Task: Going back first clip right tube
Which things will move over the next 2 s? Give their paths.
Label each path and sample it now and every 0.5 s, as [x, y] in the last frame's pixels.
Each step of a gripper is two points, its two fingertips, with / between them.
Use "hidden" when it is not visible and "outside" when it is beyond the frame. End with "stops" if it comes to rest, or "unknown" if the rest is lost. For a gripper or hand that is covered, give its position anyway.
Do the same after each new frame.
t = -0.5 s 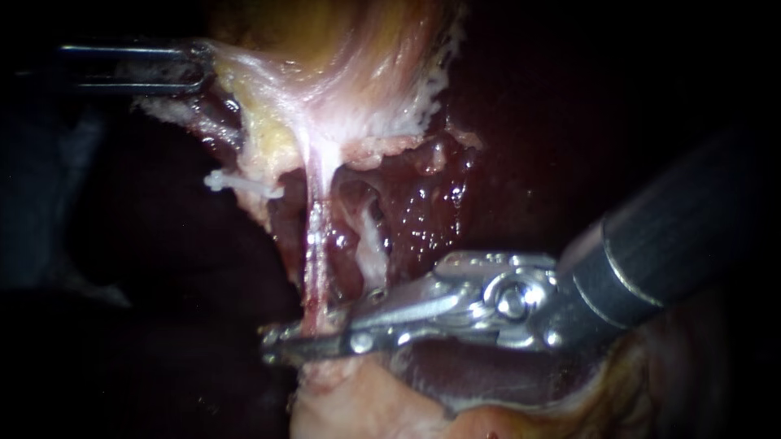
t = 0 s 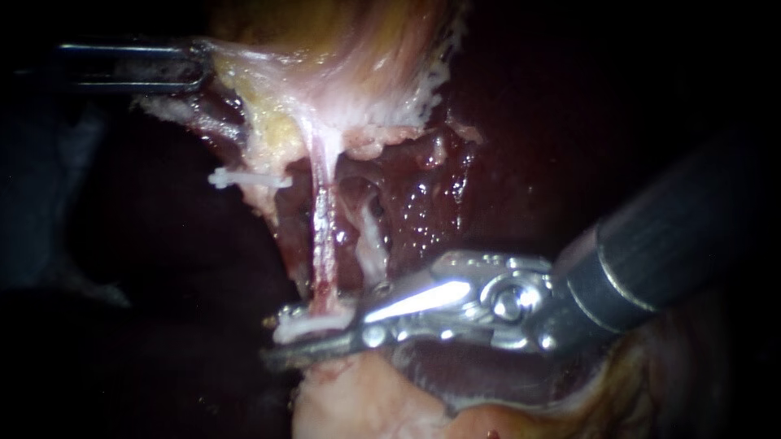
white surgical clip: [314, 323] [327, 300] [331, 293] [332, 293] [343, 294]
yellowish gallbladder: [331, 68] [330, 67] [330, 67] [332, 68] [349, 71]
left gripper: [212, 61]/[207, 72] [212, 60]/[207, 72] [212, 60]/[207, 72] [217, 63]/[212, 74] [246, 78]/[242, 90]
right gripper: [270, 322]/[262, 359] [300, 269]/[285, 329] [364, 251]/[358, 322] [453, 213]/[453, 290] [456, 211]/[456, 288]

